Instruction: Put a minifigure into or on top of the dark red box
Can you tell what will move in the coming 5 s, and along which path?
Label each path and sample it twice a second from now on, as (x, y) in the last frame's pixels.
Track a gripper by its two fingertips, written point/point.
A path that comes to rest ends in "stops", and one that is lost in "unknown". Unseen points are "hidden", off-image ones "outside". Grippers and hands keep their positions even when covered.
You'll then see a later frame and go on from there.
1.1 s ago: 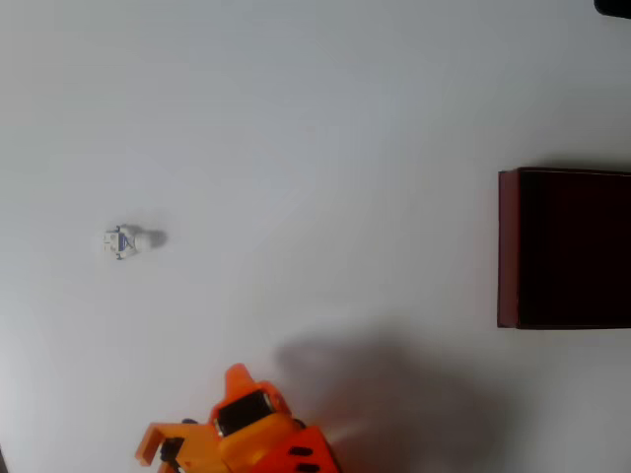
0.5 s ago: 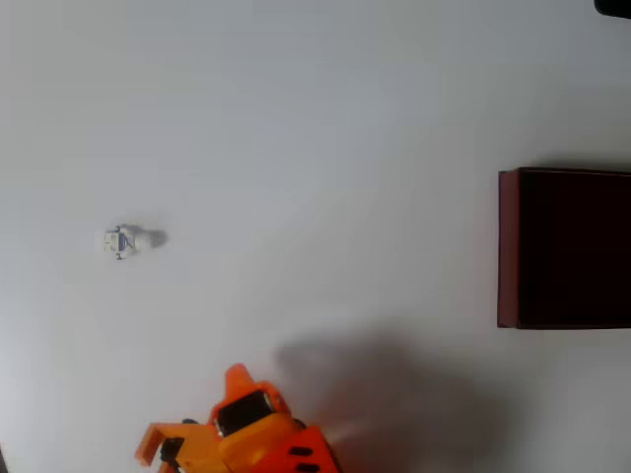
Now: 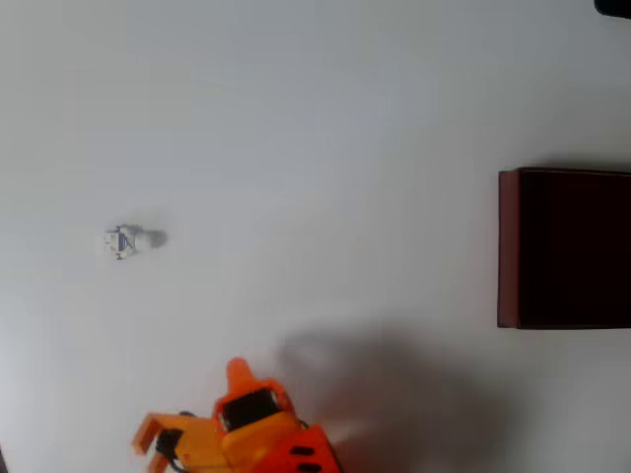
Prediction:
white minifigure: (126, 241) (126, 241) (126, 241) (126, 241) (126, 241) hidden hidden hidden hidden hidden (273, 267)
gripper: (241, 369)/(240, 366) (177, 372)/(177, 372) (135, 350)/(138, 327) (108, 289)/(109, 264) (126, 274)/(125, 249) (120, 260)/(119, 234) (135, 257)/(134, 230) (141, 253)/(140, 228) (144, 258)/(144, 248) (150, 267)/(150, 257) (398, 295)/(407, 288)

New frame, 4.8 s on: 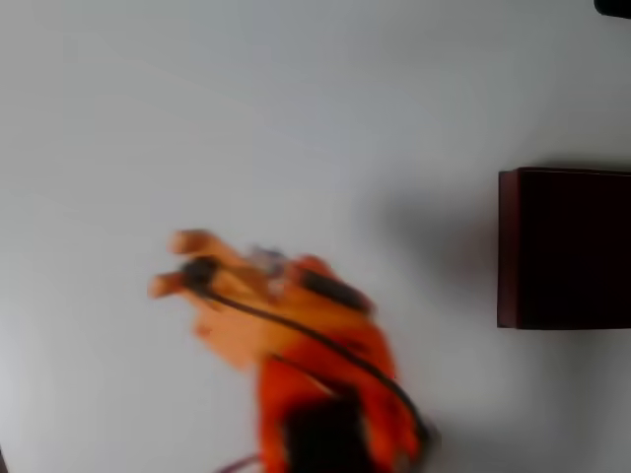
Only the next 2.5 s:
white minifigure: (273, 267) hidden hidden hidden hidden (603, 269)
gripper: (278, 277)/(283, 267) (536, 309)/(547, 306) (591, 284)/(612, 282) (511, 259)/(530, 247) (241, 330)/(241, 330) (202, 398)/(202, 398)

